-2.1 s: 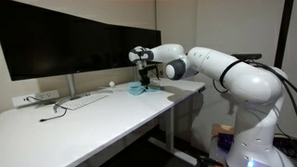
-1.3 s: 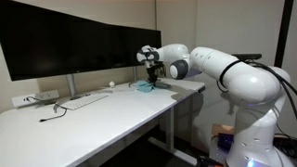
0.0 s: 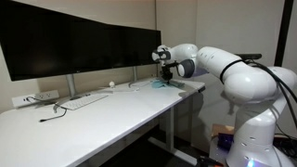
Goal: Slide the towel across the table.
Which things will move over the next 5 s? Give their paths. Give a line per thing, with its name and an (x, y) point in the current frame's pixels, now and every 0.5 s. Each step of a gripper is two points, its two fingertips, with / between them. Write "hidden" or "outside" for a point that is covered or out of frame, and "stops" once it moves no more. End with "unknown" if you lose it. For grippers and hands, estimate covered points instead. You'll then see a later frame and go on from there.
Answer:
light blue towel: (168, 84) (173, 83) (179, 82) (180, 82) (175, 83) (171, 84) (164, 84) (157, 85) (149, 87) (138, 90) (126, 94)
gripper: (170, 83)/(169, 84) (177, 82)/(176, 82) (182, 79)/(181, 80) (181, 79)/(180, 79) (175, 82)/(174, 83) (171, 84)/(170, 85) (163, 85)/(162, 86) (157, 86)/(157, 86) (151, 87)/(151, 88) (141, 90)/(141, 90) (127, 95)/(127, 95)

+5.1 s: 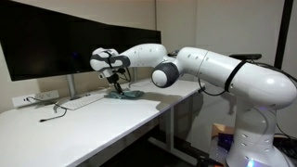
light blue towel: (123, 95) (111, 100) (105, 104) (99, 109) (94, 112) (92, 113) (93, 112) (97, 110) (103, 104) (109, 99) (109, 99)
gripper: (123, 96)/(123, 97) (110, 102)/(110, 102) (102, 107)/(102, 107) (96, 111)/(97, 112) (92, 116)/(93, 116) (99, 114)/(100, 113) (100, 113)/(101, 113) (104, 106)/(105, 106) (110, 95)/(111, 95) (113, 91)/(114, 91) (113, 91)/(114, 91)

